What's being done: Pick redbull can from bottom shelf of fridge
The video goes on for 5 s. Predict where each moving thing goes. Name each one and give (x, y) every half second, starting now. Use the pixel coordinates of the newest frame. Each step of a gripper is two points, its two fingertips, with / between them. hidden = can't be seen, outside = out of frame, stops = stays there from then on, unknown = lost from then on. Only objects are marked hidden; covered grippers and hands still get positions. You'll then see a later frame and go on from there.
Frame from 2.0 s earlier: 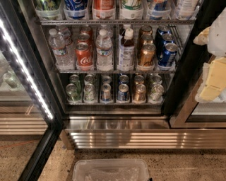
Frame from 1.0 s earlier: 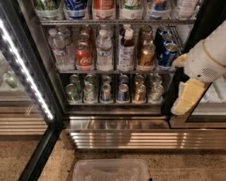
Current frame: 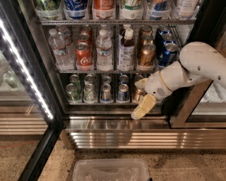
robot gripper: (133, 117)/(135, 84) (130, 118)/(133, 86) (122, 120)/(131, 90) (115, 119)/(129, 93) (113, 114)/(129, 89) (110, 113)/(126, 89) (107, 114)/(124, 90) (106, 114)/(123, 89) (103, 119)/(117, 94) (98, 124)/(110, 100) (95, 124)/(106, 101)

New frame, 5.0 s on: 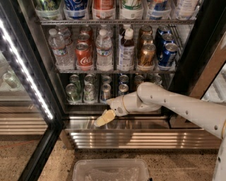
robot gripper: (95, 124)/(106, 101) (94, 122)/(103, 104) (95, 121)/(105, 103) (98, 116)/(108, 100) (99, 114)/(110, 96) (100, 111)/(111, 93) (100, 108)/(111, 92) (99, 107)/(111, 91) (99, 106)/(111, 90) (97, 105)/(110, 89) (96, 104)/(108, 88)

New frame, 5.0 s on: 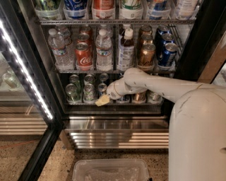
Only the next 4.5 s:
Red Bull can: (103, 92) (102, 92) (102, 92) (102, 91) (104, 91) (114, 94) (133, 97) (143, 81) (148, 69) (143, 70)
robot gripper: (96, 104)/(108, 88) (98, 100)/(107, 90) (99, 98)/(107, 90) (98, 97)/(106, 90) (101, 97)/(109, 90) (109, 99)/(118, 91) (125, 103)/(136, 93) (136, 85)/(146, 76) (140, 73)/(150, 64) (136, 73)/(146, 64)

